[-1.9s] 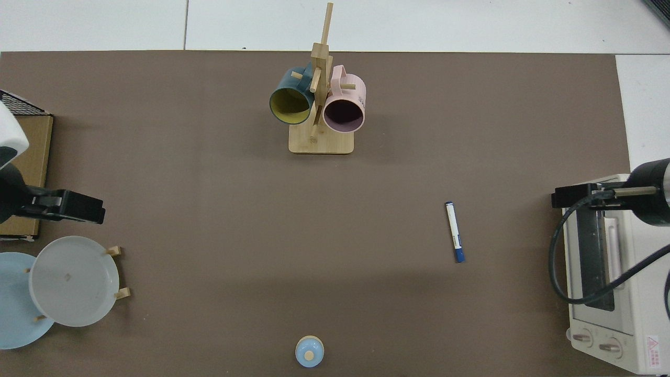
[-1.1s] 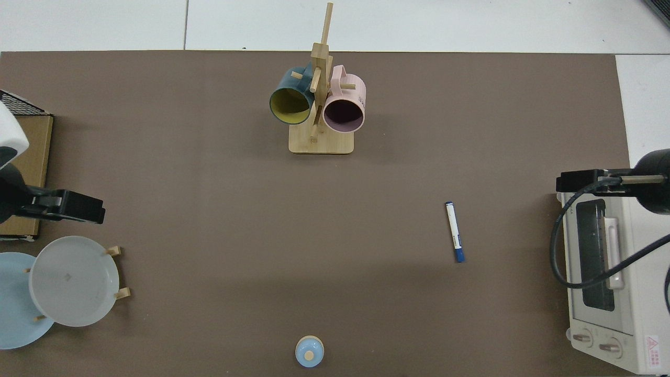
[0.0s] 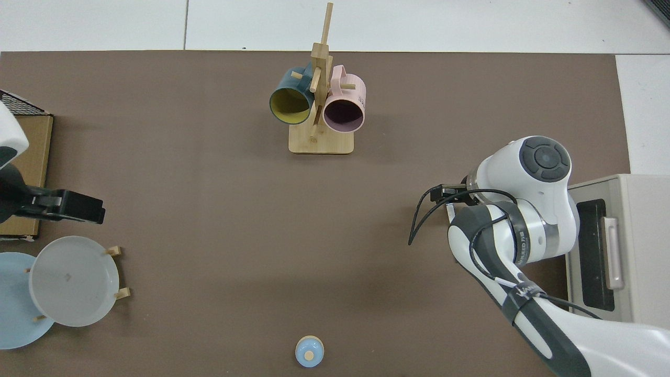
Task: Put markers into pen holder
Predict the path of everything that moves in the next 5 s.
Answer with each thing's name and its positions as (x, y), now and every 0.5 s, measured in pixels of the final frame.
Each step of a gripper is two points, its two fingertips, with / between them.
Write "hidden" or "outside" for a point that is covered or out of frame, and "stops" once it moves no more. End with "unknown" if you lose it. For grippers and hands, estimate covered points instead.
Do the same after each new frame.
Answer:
white marker with blue cap: (454, 231) hidden hidden hidden (371, 193) (326, 186) (282, 178) (267, 179) (258, 185) stops
robot's left gripper: (91, 214)/(27, 209) (91, 214)/(27, 209) (91, 214)/(27, 209) (91, 214)/(27, 209) (91, 214)/(27, 209) (91, 214)/(27, 209) (91, 215)/(28, 210) (113, 227)/(50, 218) (159, 252)/(118, 206) (212, 256)/(179, 201) (250, 221)/(219, 170)
robot's right gripper: (470, 207)/(433, 204) (464, 212)/(430, 209) (452, 214)/(438, 212) (445, 208)/(439, 206) (406, 196)/(401, 190) (342, 194)/(339, 186) (292, 185)/(292, 176) (278, 195)/(277, 186) (278, 192)/(278, 183) (280, 191)/(280, 182) (277, 196)/(276, 186)

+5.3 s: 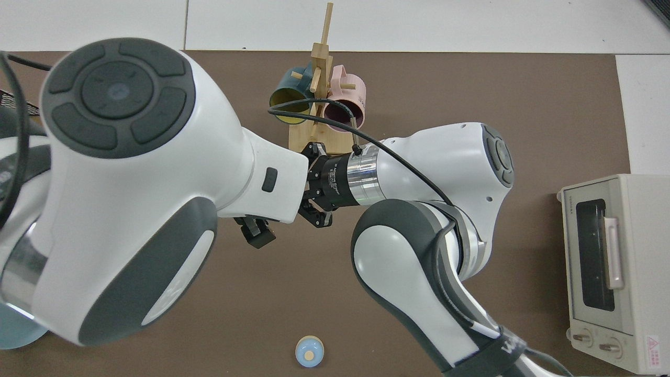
white marker with blue cap: hidden (295, 193) (296, 193) hidden hidden hidden hidden hidden (72, 170) (4, 165) hidden
robot's left gripper: (252, 224)/(227, 172) (256, 234)/(234, 182) (267, 226)/(247, 177) (279, 221)/(267, 190) (271, 219)/(260, 192) (264, 209)/(260, 199) (251, 210)/(247, 200) (177, 207)/(171, 198) (25, 179)/(21, 168) outside outside
robot's right gripper: (282, 197)/(281, 187) (300, 201)/(299, 192) (301, 202)/(300, 192) (301, 202)/(300, 193) (301, 202)/(300, 193) (301, 204)/(299, 191) (356, 239)/(329, 195) (495, 227)/(444, 213) (584, 192)/(530, 200) (600, 183)/(546, 180) (606, 181)/(552, 178)

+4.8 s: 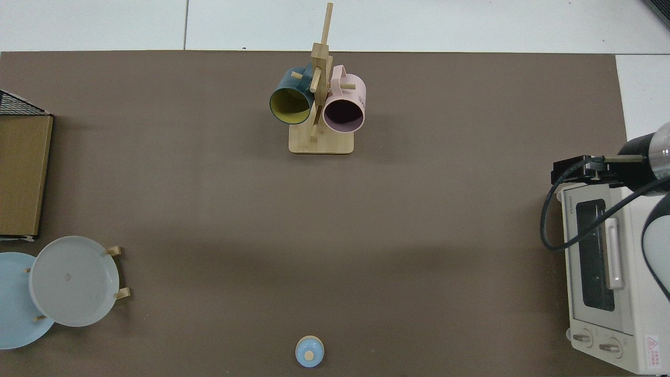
robot's left gripper: outside outside outside outside outside outside outside outside outside (10, 215)/outside (78, 206)/(17, 200)

